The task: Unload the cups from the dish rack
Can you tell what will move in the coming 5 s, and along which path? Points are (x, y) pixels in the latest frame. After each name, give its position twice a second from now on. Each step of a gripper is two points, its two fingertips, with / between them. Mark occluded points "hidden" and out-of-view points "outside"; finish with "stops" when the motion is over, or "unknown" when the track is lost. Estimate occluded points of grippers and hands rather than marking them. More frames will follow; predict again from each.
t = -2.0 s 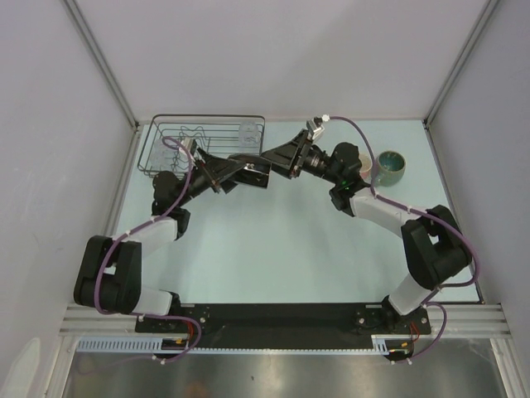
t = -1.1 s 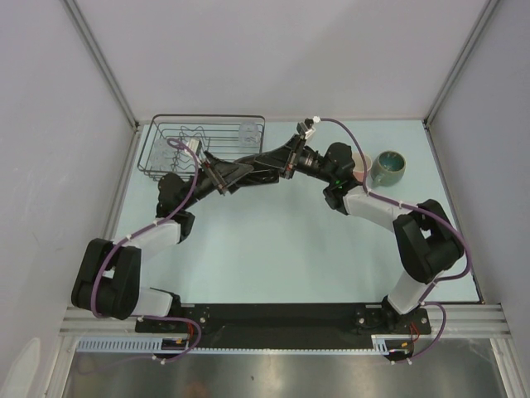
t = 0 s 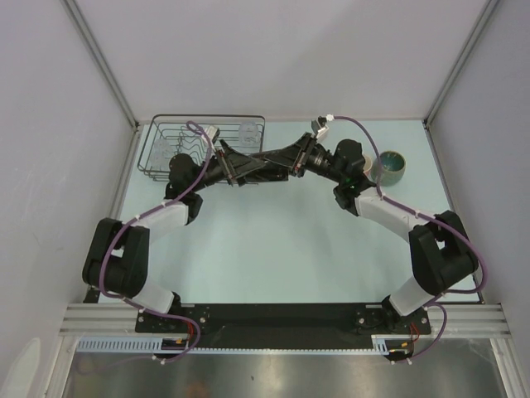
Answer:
black mug with cream interior: (269, 167) (272, 170) (272, 172) (294, 168) (344, 174) (364, 191) (364, 195) (364, 196) (363, 194) stops
robot's left gripper: (263, 170)/(264, 162) (267, 172)/(266, 165) (257, 165)/(256, 153) (251, 171)/(254, 157) (235, 187)/(247, 172) (231, 195)/(245, 180) (231, 198)/(245, 183) (230, 200)/(244, 184) (229, 200)/(244, 185) (219, 181)/(236, 166) (214, 135)/(239, 126)
robot's right gripper: (265, 157)/(265, 159) (270, 160)/(271, 162) (274, 163)/(274, 164) (287, 162)/(288, 163) (339, 165)/(341, 166) (359, 185)/(362, 186) (355, 192)/(357, 193) (353, 189)/(355, 189) (348, 177)/(358, 181) (339, 140)/(352, 145) (316, 153)/(333, 157)

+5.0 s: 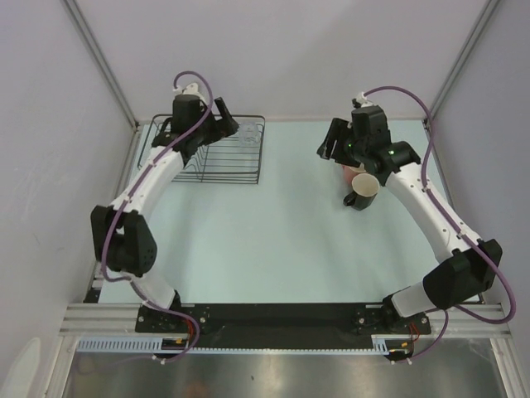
clear plastic cup: (249, 133) hidden hidden hidden hidden hidden (238, 117) (243, 145) (245, 170) (245, 175) (246, 178)
robot's left gripper: (213, 135)/(237, 126) (231, 133)/(257, 132) (235, 136)/(259, 136) (237, 130)/(261, 129) (242, 132)/(259, 131) (237, 139)/(255, 137) (224, 114)/(245, 110) (233, 141)/(246, 136) (238, 169)/(235, 160) (238, 168)/(233, 163) (240, 171)/(236, 166)
robot's right gripper: (319, 151)/(336, 156) (292, 166)/(309, 167) (292, 181)/(308, 181) (295, 193)/(311, 193) (296, 196)/(312, 196) (295, 196)/(310, 197) (293, 190)/(308, 191) (289, 172)/(305, 173) (285, 161)/(295, 164) (262, 171)/(268, 174) (245, 168)/(250, 170)

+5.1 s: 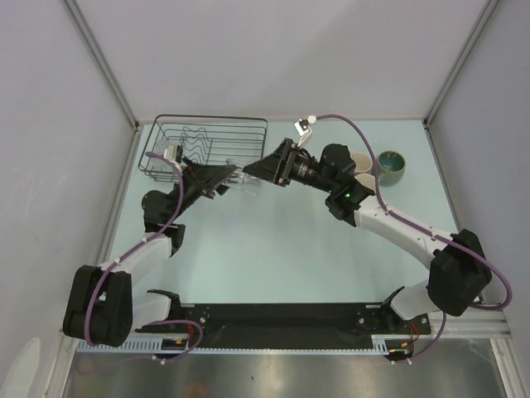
clear plastic cup: (246, 178) (255, 172) (284, 170) (314, 169) (312, 167) (303, 172) (309, 173) (311, 173) (311, 173) (311, 173) hidden
robot's left gripper: (240, 171)/(236, 166) (240, 170)/(238, 164) (228, 172)/(242, 163) (217, 192)/(236, 182) (214, 201)/(234, 191) (215, 204)/(235, 194) (216, 207)/(237, 196) (218, 208)/(238, 198) (218, 209)/(239, 198) (189, 165)/(216, 155) (154, 158)/(178, 144)
robot's right gripper: (244, 169)/(249, 171) (242, 169)/(242, 169) (295, 169)/(296, 170) (304, 165)/(305, 166) (305, 163)/(306, 163) (292, 171)/(293, 171) (302, 173)/(303, 173) (300, 175)/(307, 174) (299, 163)/(309, 163) (290, 146)/(317, 146) (285, 175)/(311, 170)

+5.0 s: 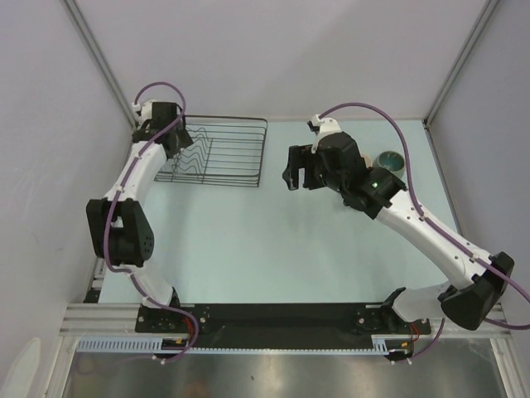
clear plastic cup: hidden hidden hidden hidden hidden hidden (182, 159) (226, 178) (239, 180) (242, 182) (251, 180)
robot's left gripper: (156, 158)/(181, 144) (149, 162)/(171, 149) (148, 167)/(169, 153) (158, 169)/(169, 161) (159, 170)/(170, 163) (152, 163)/(163, 154) (176, 157)/(187, 148) (222, 185)/(225, 178) (238, 184)/(234, 180) (243, 185)/(239, 182) (244, 184)/(240, 181)
robot's right gripper: (285, 174)/(310, 169) (284, 178)/(309, 172) (282, 183)/(307, 177) (281, 183)/(306, 177) (279, 184)/(303, 179) (277, 187)/(301, 183) (283, 176)/(308, 174) (272, 171)/(292, 171) (259, 175)/(267, 176) (247, 177)/(254, 178) (246, 178)/(246, 178)

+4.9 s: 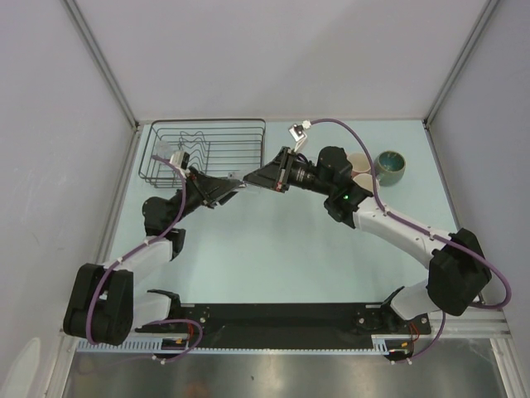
clear plastic cup: (244, 182) (272, 170) (286, 167) (300, 164) (312, 163) (311, 170) (311, 171) (311, 171) (311, 171) hidden (311, 171)
robot's left gripper: (244, 184)/(240, 181) (237, 172)/(242, 163) (221, 196)/(236, 181) (218, 202)/(234, 188) (219, 207)/(236, 193) (219, 206)/(237, 192) (219, 206)/(237, 192) (212, 199)/(231, 186) (160, 148)/(183, 132) (151, 155)/(173, 141) (155, 156)/(176, 142)
robot's right gripper: (245, 178)/(245, 178) (273, 168)/(273, 168) (308, 131)/(308, 131) (312, 146)/(312, 146) (307, 157)/(307, 157) (306, 169)/(307, 169) (304, 166)/(307, 166) (299, 153)/(306, 154) (289, 141)/(300, 141) (284, 184)/(295, 182) (284, 187)/(295, 185)

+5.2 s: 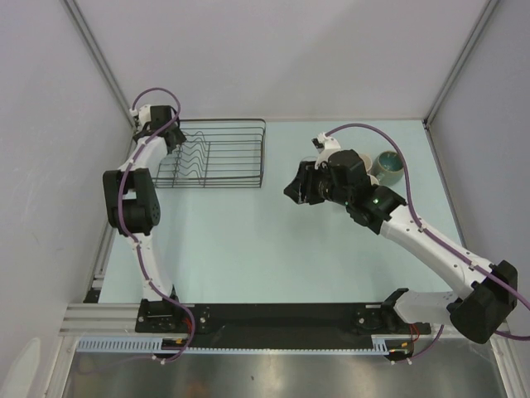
clear plastic cup: hidden hidden hidden hidden hidden (177, 136) (205, 147) (223, 161) (231, 169) stops
robot's left gripper: (155, 156)/(175, 142) (161, 154)/(170, 147) (161, 153)/(169, 147) (156, 150)/(164, 144) (158, 149)/(166, 142) (170, 140)/(177, 133) (207, 161)/(208, 154) (220, 170)/(218, 166) (226, 173)/(224, 169) stops
robot's right gripper: (285, 190)/(296, 188) (285, 192)/(296, 190) (284, 191)/(294, 190) (282, 190)/(292, 189) (279, 188)/(289, 186) (275, 185)/(285, 183) (268, 174)/(279, 172) (256, 166)/(269, 166) (238, 171)/(248, 172) (229, 164)/(234, 165) (231, 165)/(231, 165)

